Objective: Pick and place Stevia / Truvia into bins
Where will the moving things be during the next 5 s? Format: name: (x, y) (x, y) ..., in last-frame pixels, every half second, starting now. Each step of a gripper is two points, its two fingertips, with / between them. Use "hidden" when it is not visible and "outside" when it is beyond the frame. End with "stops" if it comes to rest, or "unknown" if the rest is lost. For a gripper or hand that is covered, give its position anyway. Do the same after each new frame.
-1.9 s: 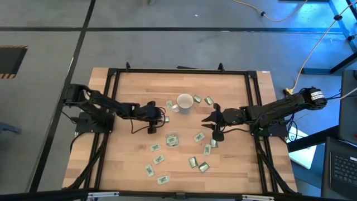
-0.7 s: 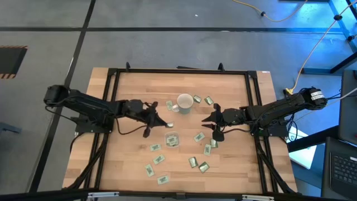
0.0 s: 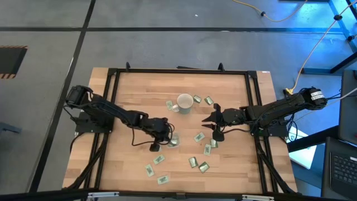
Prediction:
green sweetener packet: (155, 147) (155, 147) (155, 147) (155, 147) (155, 147) (155, 147) (155, 147) (155, 147) (156, 147) (159, 143) (165, 136)
robot's left gripper: (170, 141)/(170, 141) (167, 137)/(167, 139) (159, 121)/(158, 123) (156, 116)/(155, 119) (156, 118)/(155, 120) (152, 121)/(152, 123) (156, 134)/(155, 137) (158, 144)/(157, 146) (158, 145)/(156, 149) (156, 147)/(156, 147) (164, 136)/(164, 136)

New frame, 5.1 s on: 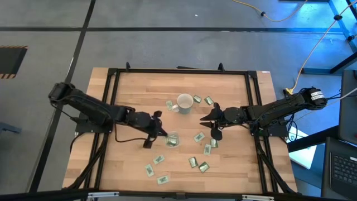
green sweetener packet: (199, 137) (199, 137) (199, 137) (199, 137) (199, 137) (199, 137) (199, 137) (188, 136) (179, 137) (175, 139) (172, 141)
robot's left gripper: (168, 135)/(168, 136) (172, 141)/(172, 141) (173, 140)/(172, 142) (166, 124)/(165, 126) (159, 117)/(158, 119) (157, 115)/(157, 117) stops
robot's right gripper: (200, 124)/(200, 120) (200, 124)/(200, 120) (200, 124)/(200, 120) (199, 124)/(200, 120) (198, 133)/(198, 129) (200, 138)/(200, 135) (200, 136)/(200, 136) (190, 134)/(190, 134) (175, 134)/(175, 134) (173, 139)/(173, 138) (181, 136)/(181, 133)

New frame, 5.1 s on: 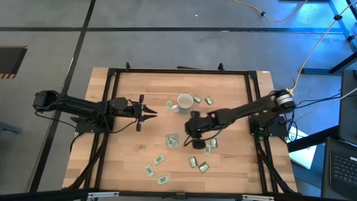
green sweetener packet: (216, 132) hidden hidden (215, 132) (195, 134) (180, 137) (175, 142) stops
robot's right gripper: (187, 135)/(187, 131) (211, 130)/(212, 127) (216, 132)/(217, 129) (217, 131)/(217, 131) (197, 130)/(197, 130) (178, 137)/(178, 137) (176, 140)/(176, 139) (186, 140)/(185, 137) (204, 143)/(204, 140) (214, 143)/(215, 140) (214, 141)/(214, 141)

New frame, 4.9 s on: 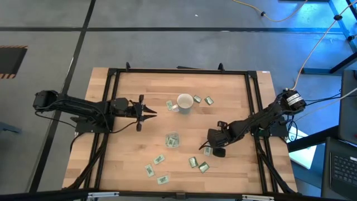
robot's right gripper: (214, 142)/(214, 141) (214, 141)/(214, 141) (214, 142)/(215, 141) (216, 141)/(216, 141) (214, 141)/(214, 141) (216, 142)/(216, 142) (219, 143)/(221, 139) (217, 144)/(218, 140) (218, 142)/(218, 141) (194, 137)/(194, 136) (175, 136)/(175, 135)

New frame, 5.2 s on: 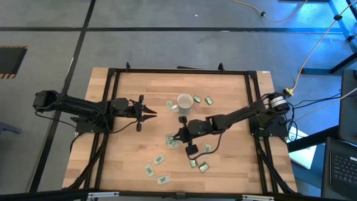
green sweetener packet: (159, 159) (159, 159) (159, 159) (159, 159) (159, 159) (159, 159) (159, 159) (159, 159) (160, 157) (164, 150) (169, 144)
robot's left gripper: (157, 114)/(157, 116) (156, 115)/(156, 117) (156, 116)/(156, 118) (156, 116)/(155, 118) (150, 141)/(149, 143) (157, 152)/(154, 156) (158, 161)/(157, 164) (157, 161)/(156, 162) (155, 161)/(155, 161) (170, 145)/(169, 145) (171, 141)/(171, 141)
robot's right gripper: (173, 139)/(173, 138) (173, 140)/(173, 139) (173, 140)/(172, 139) (172, 141)/(172, 137) (187, 134)/(189, 129) (195, 132)/(197, 128) (196, 136)/(197, 132) stops

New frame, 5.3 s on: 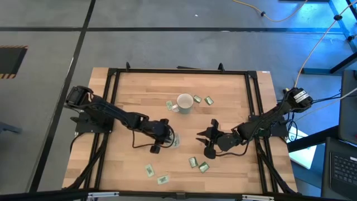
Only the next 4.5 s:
green sweetener packet: hidden hidden (208, 149) (208, 149) (208, 149) hidden hidden hidden hidden (170, 140)
robot's left gripper: (171, 141)/(171, 143) (163, 144)/(162, 146) (158, 140)/(157, 142) (158, 137)/(157, 139) (158, 138)/(157, 140) (158, 139)/(157, 141) (158, 139)/(157, 141) (158, 139)/(157, 141) (157, 140)/(156, 143) (155, 143)/(154, 145)
robot's right gripper: (196, 139)/(197, 135) (203, 149)/(203, 145) (206, 149)/(206, 147) (204, 152)/(205, 148) (205, 149)/(206, 144) (206, 151)/(208, 146) (207, 151)/(208, 148) (208, 149)/(208, 149) (182, 146)/(182, 146) (170, 139)/(170, 139)

